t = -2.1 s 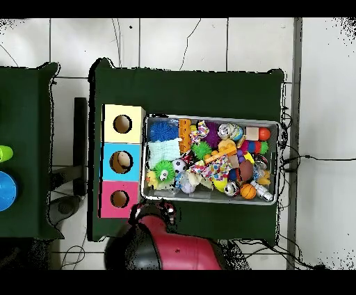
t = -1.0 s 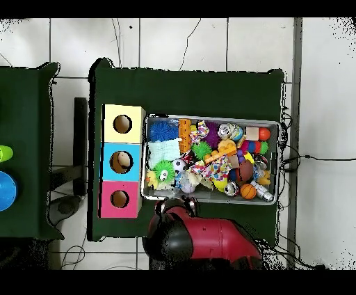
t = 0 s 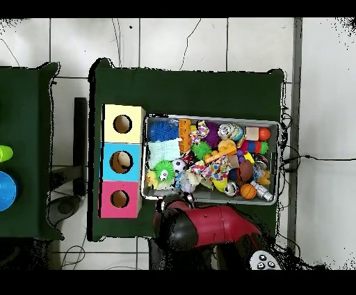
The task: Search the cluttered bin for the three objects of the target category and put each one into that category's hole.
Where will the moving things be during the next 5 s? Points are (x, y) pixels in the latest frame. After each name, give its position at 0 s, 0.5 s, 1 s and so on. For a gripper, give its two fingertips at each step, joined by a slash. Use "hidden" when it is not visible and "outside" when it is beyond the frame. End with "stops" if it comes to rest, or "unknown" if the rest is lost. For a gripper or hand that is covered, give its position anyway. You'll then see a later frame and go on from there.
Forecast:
gripper: (168, 195)/(180, 192) (163, 198)/(173, 194) (156, 200)/(166, 195) (151, 190)/(161, 185) (156, 180)/(166, 175) (160, 181)/(170, 177) (155, 188)/(164, 183) (152, 190)/(161, 186) (149, 191)/(158, 186) (149, 189)/(158, 184) (149, 188)/(158, 182)

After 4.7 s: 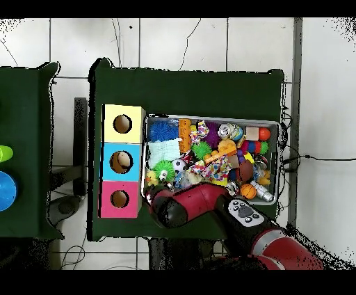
yellow plush duck with loop: (152, 179) (152, 180) (152, 181) (150, 180) (148, 176) (146, 173) (145, 174) (131, 186) (118, 198) (118, 201) (121, 201)
gripper: (149, 188)/(158, 183) (150, 189)/(158, 183) (152, 186)/(155, 184) (152, 184)/(152, 184) (149, 181)/(149, 181) (147, 178)/(147, 178) (148, 177)/(148, 177) (136, 190)/(136, 190) (121, 203)/(121, 203) (123, 207)/(123, 207) (124, 207)/(124, 207)

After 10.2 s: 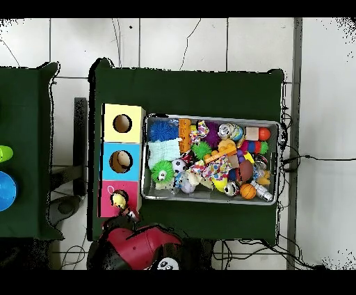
yellow plush duck with loop: (118, 201) (118, 200) (118, 199) (118, 199) (118, 199) (116, 195) (112, 186) (111, 178) (112, 174) stops
gripper: (123, 205)/(123, 205) (123, 204)/(125, 203) (122, 205)/(132, 200) (122, 205)/(132, 200) (122, 204)/(132, 200) (120, 201)/(131, 198) (111, 191)/(122, 187) (107, 180)/(119, 177) (112, 175)/(113, 174) (109, 165)/(109, 165) (111, 168)/(111, 168)

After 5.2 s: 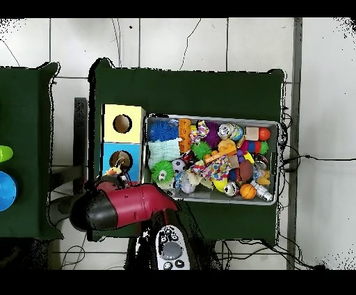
yellow plush duck with loop: (112, 174) (115, 182) (115, 183) (115, 183) (115, 183) (115, 183) (115, 183) hidden hidden hidden hidden
gripper: (113, 174)/(113, 174) (121, 193)/(121, 193) (124, 196)/(124, 196) (125, 196)/(125, 196) (142, 204)/(142, 204) (145, 199)/(145, 199) (133, 181)/(133, 181) (129, 175)/(129, 175) (123, 175)/(123, 175) (118, 170)/(118, 170) (111, 162)/(111, 162)

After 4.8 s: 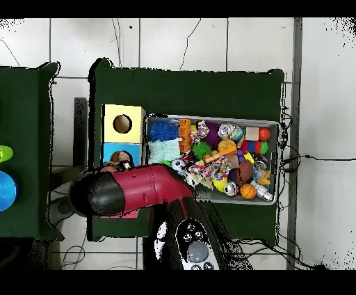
gripper: (114, 165)/(114, 165) (111, 159)/(111, 159) (110, 156)/(110, 156) (113, 154)/(113, 154) (121, 159)/(121, 159) (126, 165)/(126, 165) (129, 174)/(129, 174) (134, 192)/(134, 192) (139, 215)/(139, 215) (134, 212)/(134, 212) (128, 193)/(129, 193)

